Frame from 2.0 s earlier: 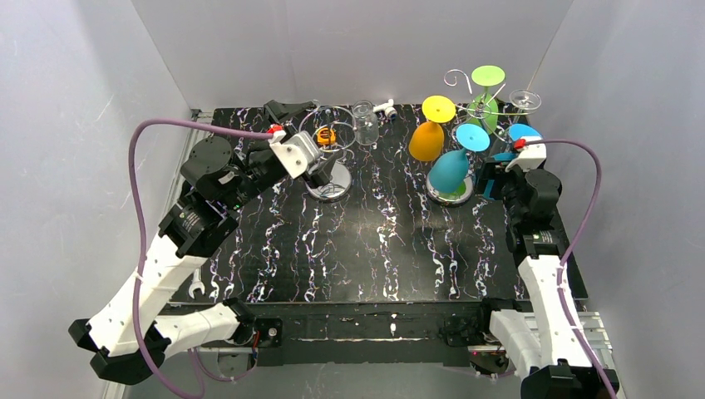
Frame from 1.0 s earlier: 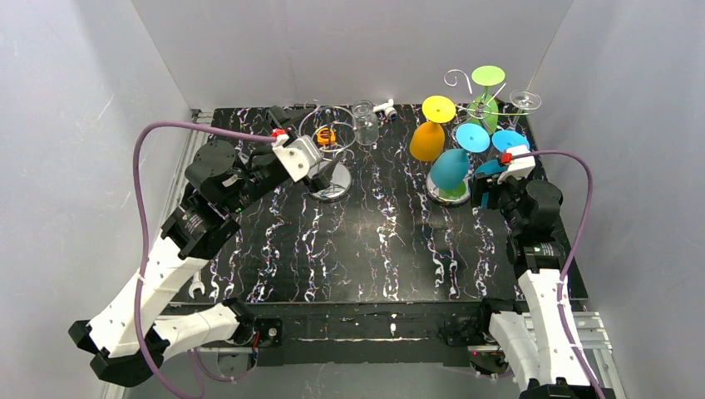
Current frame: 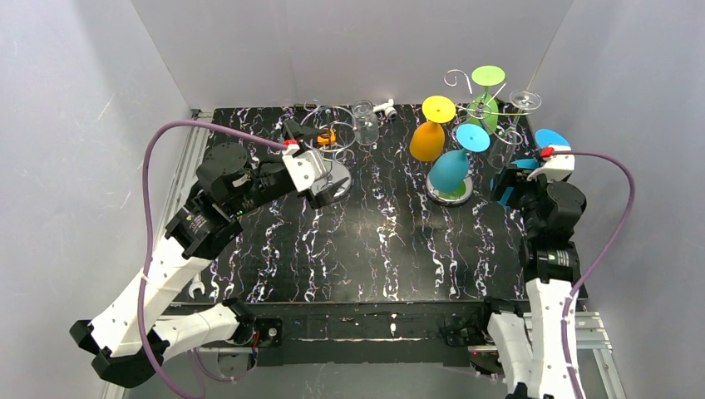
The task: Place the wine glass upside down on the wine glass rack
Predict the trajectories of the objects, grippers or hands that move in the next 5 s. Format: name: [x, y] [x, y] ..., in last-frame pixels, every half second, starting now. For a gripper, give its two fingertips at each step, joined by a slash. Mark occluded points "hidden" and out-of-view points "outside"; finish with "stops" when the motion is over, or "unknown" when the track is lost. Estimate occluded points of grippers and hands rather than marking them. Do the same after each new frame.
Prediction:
blue wine glass: [524, 174] [495, 190] [467, 204] [461, 207] [455, 211] [462, 205] [481, 192] [525, 189] [513, 179] [504, 173] [498, 171]
robot's left gripper: [328, 132]/[349, 176] [370, 132]/[378, 184] [412, 135]/[407, 185] [464, 114]/[453, 166] [478, 155]/[474, 164] [466, 157]/[465, 159] [453, 113]/[444, 164] [379, 113]/[387, 163] [369, 113]/[378, 162] [364, 120]/[374, 169] [363, 126]/[371, 174]
robot's right gripper: [498, 173]/[531, 176] [470, 189]/[500, 181] [440, 218]/[455, 198] [436, 220]/[446, 201] [434, 225]/[444, 204] [436, 223]/[449, 203] [460, 200]/[487, 187] [505, 202]/[541, 207] [495, 179]/[529, 179] [480, 175]/[512, 171] [477, 177]/[507, 172]

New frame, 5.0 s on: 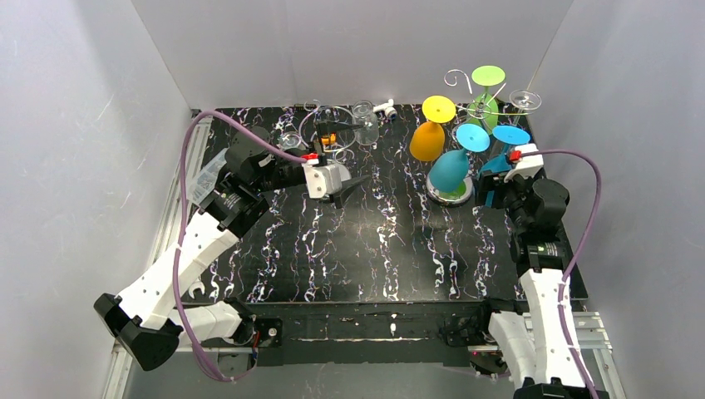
blue wine glass: [498, 171] [505, 170] [511, 169] [507, 166] [504, 163] [493, 173] [465, 187] [457, 195] [458, 191] [459, 186] [492, 187]
robot's left gripper: [363, 126]/[371, 175] [363, 131]/[370, 179] [362, 132]/[369, 179] [361, 133]/[368, 180] [361, 135]/[368, 182] [371, 133]/[375, 181] [465, 99]/[454, 149] [475, 140]/[458, 171] [474, 155]/[473, 157] [448, 138]/[447, 140] [432, 95]/[426, 141]
robot's right gripper: [476, 177]/[507, 172] [486, 177]/[518, 174] [488, 173]/[519, 171] [479, 169]/[508, 166] [484, 161]/[514, 156] [474, 161]/[504, 150] [437, 200]/[449, 183] [430, 213]/[442, 194] [431, 213]/[443, 193] [439, 205]/[459, 183] [464, 194]/[495, 181]

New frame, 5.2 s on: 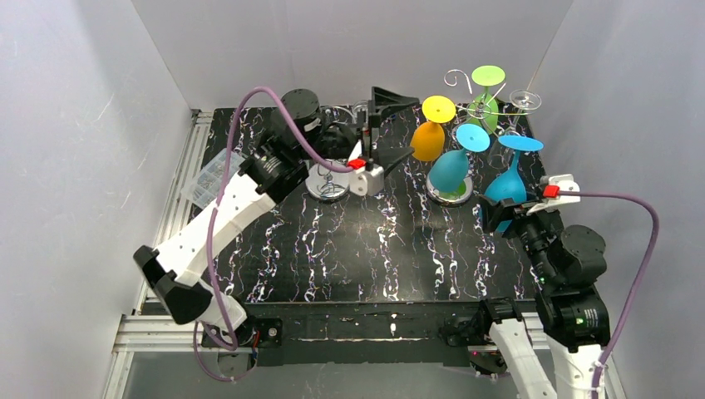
blue wine glass: [508, 187] [518, 184] [524, 179] [530, 173] [525, 166] [509, 163] [499, 161] [501, 166] [505, 170] [507, 173] [497, 155]
robot's left gripper: [420, 103]/[416, 150] [397, 118]/[395, 163] [384, 123]/[384, 167] [378, 122]/[379, 166] [375, 123]/[376, 167] [372, 123]/[373, 167] [372, 123]/[373, 167] [372, 126]/[372, 169] [372, 128]/[372, 171] [371, 128]/[372, 171] [366, 128]/[368, 172]
robot's right gripper: [482, 194]/[516, 189] [497, 188]/[533, 189] [495, 177]/[532, 179] [510, 176]/[544, 180] [501, 167]/[533, 169] [486, 169]/[516, 167] [479, 167]/[508, 163] [481, 171]/[511, 168] [485, 176]/[515, 175] [485, 175]/[514, 177] [487, 178]/[519, 184]

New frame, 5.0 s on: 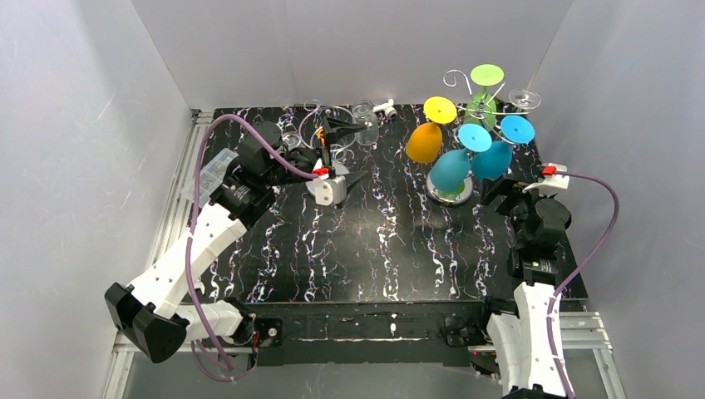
robot's left gripper: [366, 128]/[368, 172] [339, 129]/[355, 170] [290, 173]/[318, 199] [261, 199]/[291, 210] [235, 197]/[264, 197] [244, 193]/[270, 192] [250, 203]/[277, 205] stops
robot's right gripper: [487, 178]/[519, 184] [495, 177]/[529, 184] [502, 196]/[534, 212] [514, 203]/[541, 225] [506, 203]/[533, 222] [490, 201]/[518, 214] [467, 209]/[496, 215] [469, 197]/[498, 203] [468, 211]/[498, 217] [467, 188]/[496, 194] [464, 193]/[493, 198]

